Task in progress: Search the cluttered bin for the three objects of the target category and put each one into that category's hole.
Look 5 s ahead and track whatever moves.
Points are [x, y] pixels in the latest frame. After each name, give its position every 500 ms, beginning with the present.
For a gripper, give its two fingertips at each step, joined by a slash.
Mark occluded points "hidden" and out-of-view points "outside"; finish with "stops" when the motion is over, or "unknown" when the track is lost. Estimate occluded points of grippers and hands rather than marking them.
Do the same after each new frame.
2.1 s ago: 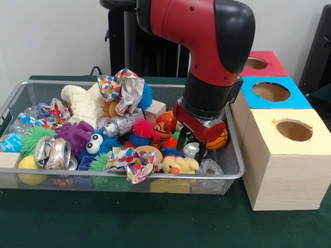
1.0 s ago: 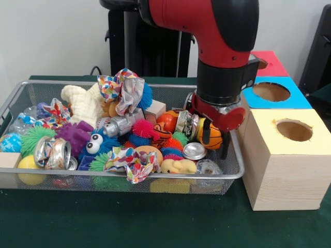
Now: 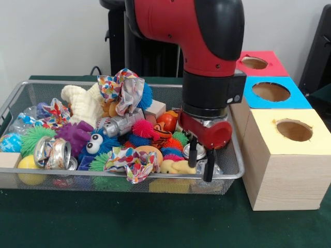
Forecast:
gripper: [202, 176]/[190, 166] [207, 180]/[194, 170] [211, 179]/[198, 169] [201, 171]/[188, 160] [192, 160]/[180, 149] [196, 161]/[183, 150] [199, 169]/[187, 158] [198, 172]/[186, 161] [202, 178]/[191, 167] [203, 179]/[192, 167] [209, 169]/[197, 158]

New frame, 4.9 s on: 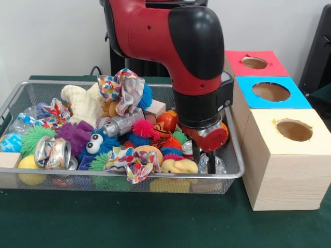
crushed clear plastic bottle: [212, 169] [211, 167] [212, 167] [215, 168] [218, 168] [209, 166] [203, 138] [202, 106] [208, 73] [237, 47] [262, 39]
gripper: [207, 170]/[195, 159] [221, 166]/[211, 156] [223, 166]/[213, 157] [215, 162]/[214, 162] [221, 164]/[221, 164] [212, 160]/[212, 160] [206, 126]/[206, 126] [207, 92]/[207, 92] [211, 55]/[211, 55] [239, 28]/[239, 28] [273, 24]/[273, 24]

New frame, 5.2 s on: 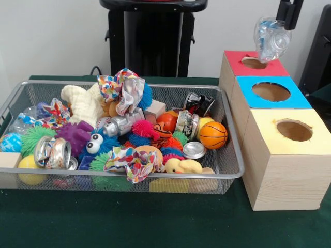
crushed clear plastic bottle: [272, 39] [276, 48] [279, 58] [281, 62] [268, 71] [265, 75] [268, 75] [271, 76] [271, 77] [274, 78] [279, 79]
gripper: [279, 25]/[279, 25] [281, 35]/[281, 35] [286, 46]/[286, 46] [288, 50]/[288, 50] [275, 60]/[275, 60] [271, 65]/[271, 65] [275, 65]/[275, 65] [278, 65]/[278, 65] [277, 66]/[277, 66] [280, 67]/[280, 67] [286, 69]/[286, 69]

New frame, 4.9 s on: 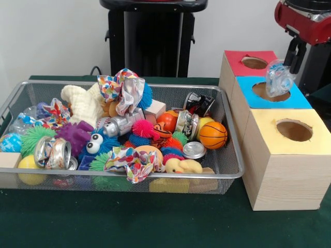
crushed clear plastic bottle: [280, 79] [277, 83] [271, 89] [270, 88] [275, 87] [278, 85] [278, 85] [279, 84] [278, 83] [272, 83] [268, 83]
gripper: [286, 68]/[286, 68] [283, 74]/[283, 74] [277, 79]/[277, 79] [275, 79]/[275, 79] [281, 78]/[281, 78] [283, 76]/[283, 76] [283, 75]/[283, 75] [286, 75]/[286, 75] [285, 74]/[285, 74] [275, 73]/[275, 73] [274, 76]/[274, 76]

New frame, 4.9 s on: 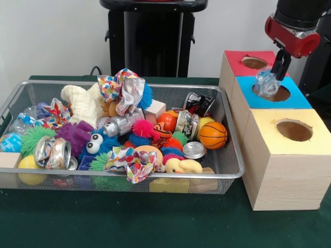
crushed clear plastic bottle: [268, 83] [270, 87] [268, 88] [268, 89] [271, 81] [279, 69] [284, 76] [277, 87] [273, 79] [270, 73] [265, 74]
gripper: [273, 75]/[273, 75] [277, 79]/[277, 79] [275, 82]/[275, 82] [284, 92]/[272, 83] [287, 86]/[274, 76] [297, 65]/[285, 56] [306, 77]/[292, 69] [294, 88]/[281, 79] [290, 75]/[278, 65] [288, 74]/[276, 63] [281, 76]/[269, 66]

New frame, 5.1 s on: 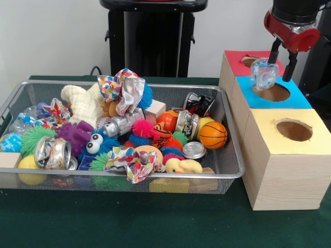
crushed clear plastic bottle: [264, 74] [279, 79] [281, 82] [273, 90] [271, 92] [270, 92] [270, 94] [270, 98] stops
gripper: [280, 77]/[269, 66] [295, 81]/[284, 71] [300, 84]/[288, 74] [288, 97]/[277, 86] [287, 99]/[276, 88] [285, 100]/[274, 89] [287, 102]/[276, 91] [286, 104]/[273, 95] [286, 104]/[272, 96] [285, 103]/[270, 94] [284, 103]/[269, 94]

